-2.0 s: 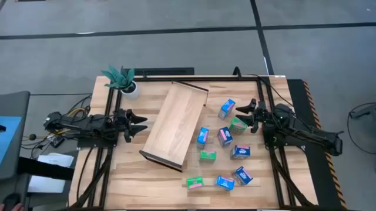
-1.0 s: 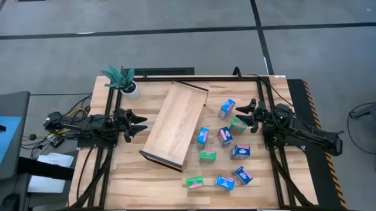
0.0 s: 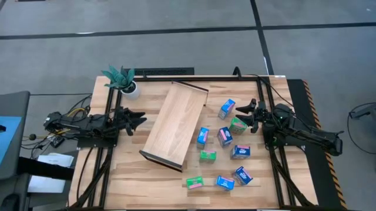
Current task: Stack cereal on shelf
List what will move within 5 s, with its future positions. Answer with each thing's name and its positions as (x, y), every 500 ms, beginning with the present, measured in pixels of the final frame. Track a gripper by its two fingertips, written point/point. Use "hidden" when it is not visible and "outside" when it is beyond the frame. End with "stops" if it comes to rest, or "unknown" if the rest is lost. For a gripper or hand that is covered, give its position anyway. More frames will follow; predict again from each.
left gripper: (146, 113)/(147, 119) (144, 110)/(146, 114) (144, 110)/(145, 111) stops
right gripper: (236, 108)/(236, 115) (236, 108)/(236, 115) (244, 100)/(246, 107) (242, 83)/(239, 92) (238, 87)/(237, 95) (228, 93)/(234, 100) (224, 100)/(232, 107) (223, 102)/(232, 108) stops

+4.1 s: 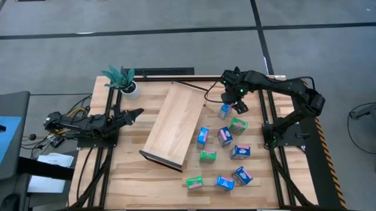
light blue cereal box: (227, 109) (227, 110) (226, 110) (227, 111) (224, 103) (217, 86) (207, 94) (199, 99) (200, 96) stops
right gripper: (223, 102)/(232, 108) (223, 103)/(232, 108) (224, 104)/(231, 108) (224, 105)/(231, 108) (222, 97)/(229, 100) (221, 82)/(224, 88) (209, 90)/(214, 96) (199, 96)/(205, 102) (199, 90)/(205, 100) (207, 80)/(211, 94) (223, 70)/(226, 79)

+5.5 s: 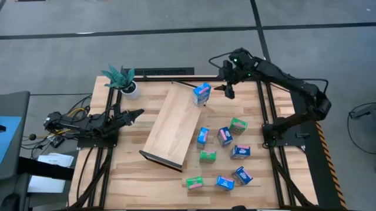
light blue cereal box: (201, 94) (196, 95) (189, 93) (188, 92) (188, 92) (189, 90) (189, 89) (188, 91) (187, 91) stops
right gripper: (214, 79)/(214, 88) (203, 87)/(204, 97) (198, 86)/(198, 95) (195, 82)/(196, 90) (196, 88)/(195, 100) (195, 87)/(193, 98) (194, 83)/(193, 93) (194, 88)/(193, 99) (191, 88)/(191, 98) (189, 86)/(189, 93) (190, 85)/(190, 93)

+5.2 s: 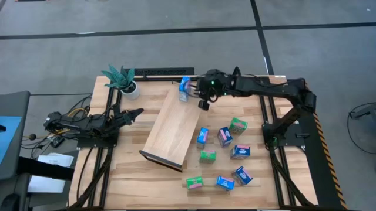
right gripper: (190, 86)/(190, 95) (189, 93)/(189, 96) (186, 90)/(186, 93) (184, 90)/(185, 92) (183, 90)/(184, 92) (183, 89)/(184, 91) (190, 87)/(191, 90) (214, 95)/(215, 101) (220, 129)/(223, 137) (206, 142)/(213, 149) (200, 141)/(209, 147)

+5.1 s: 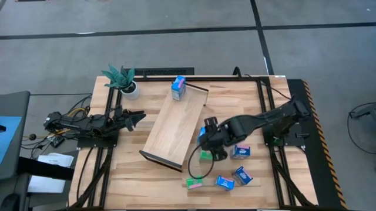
light blue cereal box: (203, 138) (203, 138) (203, 138) (203, 138) (203, 138) (203, 139) (205, 136) (205, 127) (200, 110) (195, 99) (193, 96)
right gripper: (199, 140)/(209, 146) (198, 140)/(208, 145) (198, 140)/(208, 144) (197, 139)/(208, 142) (198, 139)/(207, 142) (199, 140)/(207, 142) (201, 136)/(208, 139) (202, 126)/(209, 129) (199, 108)/(206, 112) (196, 97)/(201, 101) (193, 94)/(199, 99)

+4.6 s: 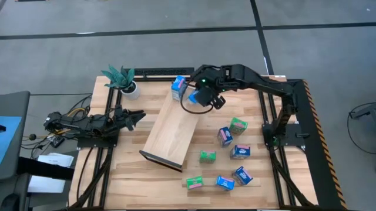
light blue cereal box: (194, 97) (192, 96) (190, 94) (191, 94) (193, 94) (192, 93) (192, 93) stops
right gripper: (195, 96)/(200, 100) (193, 94)/(199, 98) (191, 92)/(198, 98) (192, 90)/(198, 98) (198, 88)/(201, 95) (199, 88)/(198, 94) (197, 88)/(197, 97) (196, 83)/(197, 89) (197, 86)/(197, 95) (195, 90)/(194, 97) (193, 91)/(192, 97)

